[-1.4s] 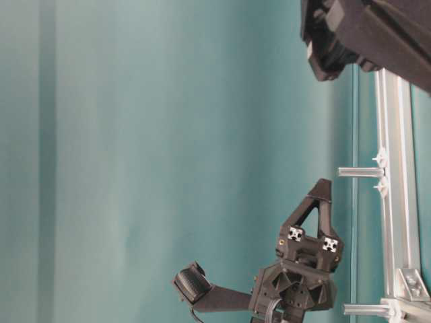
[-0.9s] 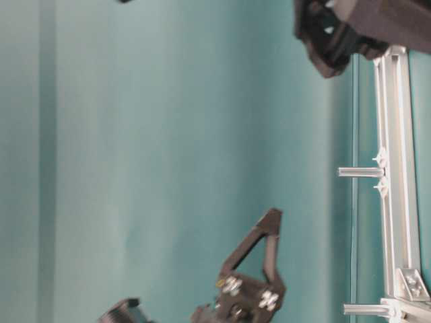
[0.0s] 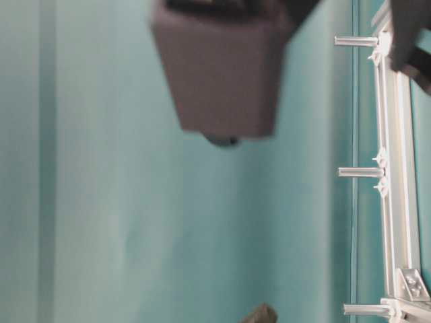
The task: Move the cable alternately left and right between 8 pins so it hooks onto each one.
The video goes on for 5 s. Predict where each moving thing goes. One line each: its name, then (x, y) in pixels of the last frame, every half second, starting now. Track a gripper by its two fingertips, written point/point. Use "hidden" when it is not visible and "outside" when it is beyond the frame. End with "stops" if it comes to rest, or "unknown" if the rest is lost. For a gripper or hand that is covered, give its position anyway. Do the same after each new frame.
white flat cable: hidden hidden hidden hidden hidden hidden hidden (430, 127) (428, 206) hidden hidden
robot's left gripper: (257, 318)/outside outside outside outside outside outside outside outside stops
robot's right gripper: outside outside outside outside outside outside outside outside (428, 247)/(419, 231) outside outside

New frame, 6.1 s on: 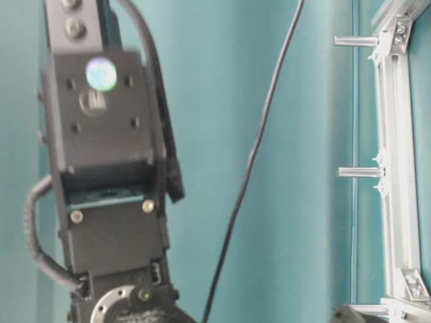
white flat cable: hidden hidden hidden hidden (412, 309) hidden hidden hidden (372, 319) (369, 309) (371, 299)
robot's right gripper: outside outside outside outside/(425, 288) (394, 311)/(389, 296) outside outside outside outside outside/(349, 312) (353, 310)/(352, 296)

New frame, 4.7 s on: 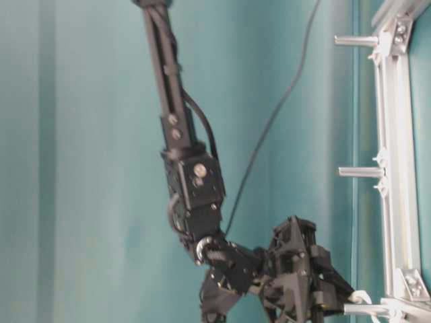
white flat cable: (367, 301) (374, 297) (382, 287) (385, 270) (392, 246) (379, 223) (367, 197) (356, 169) (355, 162) (352, 168) (359, 167)
robot's right gripper: (353, 313)/(351, 300) (362, 305)/(362, 291) (377, 292)/(376, 277) (379, 256)/(377, 242) (390, 212)/(388, 199) (380, 162)/(377, 151) (343, 113)/(340, 104) (325, 48)/(322, 40) (315, 28)/(308, 23) (302, 44)/(294, 41) (338, 40)/(332, 36)

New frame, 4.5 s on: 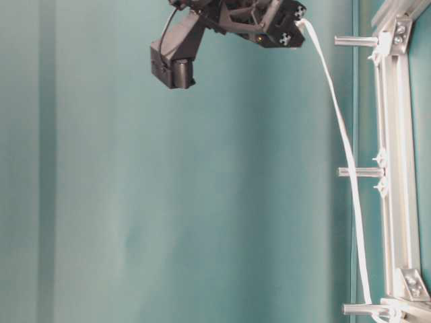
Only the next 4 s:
white flat cable: (352, 168) (359, 167) (368, 164) (371, 164) (372, 165) (374, 165) stops
robot's right gripper: (302, 44)/(294, 41) (338, 40)/(332, 36) (355, 33)/(351, 27) (373, 22)/(372, 13) (375, 23)/(377, 12) (367, 26)/outside (342, 13)/outside (291, 15)/outside (252, 34)/(272, 17)

